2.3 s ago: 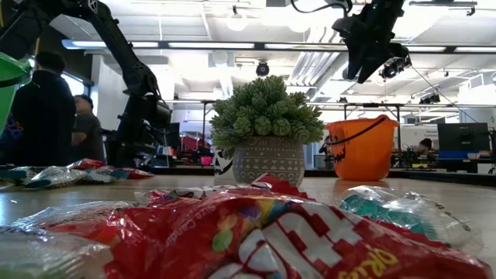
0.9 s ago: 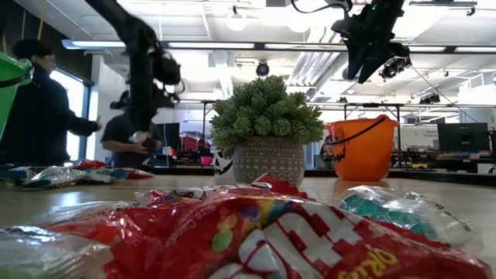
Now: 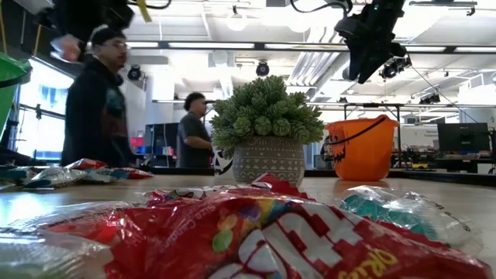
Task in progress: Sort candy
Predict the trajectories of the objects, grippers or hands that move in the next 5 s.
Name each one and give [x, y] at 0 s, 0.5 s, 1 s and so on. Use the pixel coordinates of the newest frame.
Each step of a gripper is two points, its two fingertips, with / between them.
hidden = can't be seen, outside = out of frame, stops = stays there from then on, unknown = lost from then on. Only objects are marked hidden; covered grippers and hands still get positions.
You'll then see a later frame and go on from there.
robot's left gripper: [73, 60]/[73, 60] outside outside outside [29, 61]/[29, 59] [114, 77]/[117, 75] [131, 97]/[134, 98] [93, 124]/[99, 127] [95, 153]/[102, 155] [96, 160]/[104, 160] [94, 159]/[103, 160]
robot's right gripper: [352, 81]/[360, 84] [362, 83]/[369, 86] [362, 83]/[369, 86] [367, 85]/[374, 87] [367, 84]/[374, 87] [367, 84]/[374, 87] [367, 84]/[373, 86] [363, 84]/[370, 86] [359, 83]/[367, 85] [360, 83]/[367, 85] [368, 87]/[375, 89]

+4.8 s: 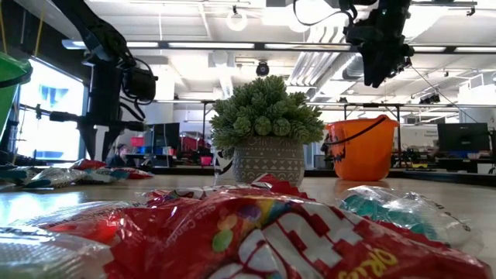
robot's left gripper: [95, 160]/[104, 160] [97, 160]/[105, 161] [97, 175]/[106, 176] [93, 176]/[100, 177] [97, 177]/[97, 177] [112, 165]/[112, 165] [116, 151]/[116, 151] [116, 139]/[116, 139] [101, 156]/[107, 157] [100, 169]/[115, 171] [96, 179]/[110, 181]

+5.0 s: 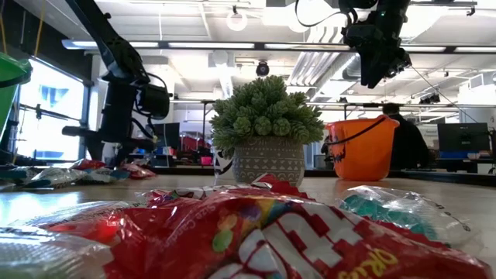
orange candy in clear wrapper: hidden hidden [126, 134] [157, 56] hidden hidden hidden hidden hidden hidden hidden
robot's left gripper: [96, 179]/[110, 181] [107, 175]/[108, 175] [120, 143]/[121, 143] [160, 48]/[160, 48] outside outside outside [91, 39]/[102, 35] [120, 71]/[128, 73] [140, 92]/[147, 93] [150, 118]/[156, 120]
robot's right gripper: [364, 86]/[370, 89] [364, 86]/[370, 89] [363, 86]/[369, 89] [364, 86]/[370, 89] [381, 89]/[386, 91] [376, 88]/[381, 90] [373, 88]/[377, 90] [366, 87]/[371, 89] [365, 86]/[370, 89] stops

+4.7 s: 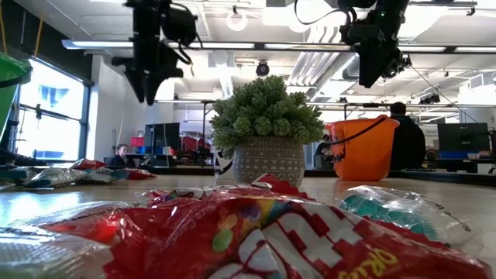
teal candy in clear wrapper: hidden hidden hidden hidden hidden hidden [137, 148] [155, 74] [143, 3] hidden hidden
robot's left gripper: [144, 103]/[150, 105] [148, 121]/[154, 123] [127, 144]/[134, 146] [132, 152]/[140, 154] [128, 166]/[136, 168] [131, 175]/[136, 175] [134, 158]/[134, 158] [153, 73]/[153, 73] outside outside outside

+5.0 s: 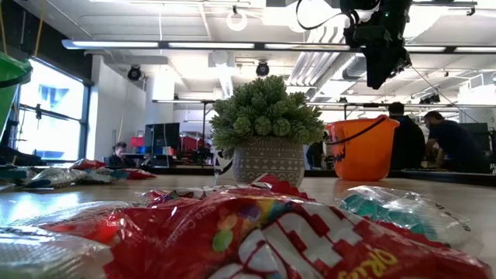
robot's left gripper: outside [30, 56]/[41, 56] [109, 76]/[117, 78] [116, 109]/[124, 112] [97, 130]/[105, 133] [123, 145]/[130, 147] [130, 155]/[135, 156] [140, 143]/[143, 145] [118, 154]/[121, 156] [116, 156]/[119, 157] [117, 160]/[120, 161]
robot's right gripper: [370, 87]/[375, 90] [370, 87]/[374, 90] [368, 87]/[373, 89] [364, 86]/[369, 89] [354, 84]/[360, 87] stops

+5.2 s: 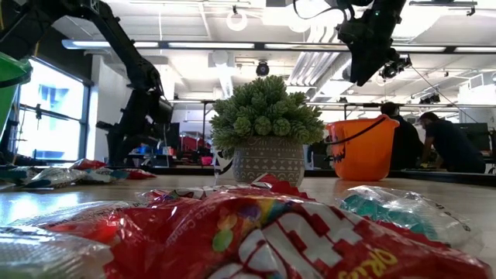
red candy in clear wrapper: hidden hidden hidden hidden hidden hidden hidden hidden [145, 132] [143, 69] [126, 32]
robot's left gripper: [113, 163]/[116, 164] [104, 171]/[108, 173] [106, 165]/[108, 167] [107, 165]/[110, 167] [103, 168]/[106, 170] [100, 172]/[101, 173] [106, 172]/[106, 172] [132, 169]/[132, 169] [153, 132]/[153, 132] [149, 65]/[149, 65] outside
robot's right gripper: [353, 84]/[359, 87] [354, 84]/[360, 87] [354, 84]/[360, 87] [356, 84]/[362, 87] [366, 87]/[371, 89] [371, 88]/[376, 90] [369, 87]/[374, 90] [365, 87]/[371, 89] [365, 87]/[371, 89] [364, 87]/[370, 89] [373, 88]/[378, 90]

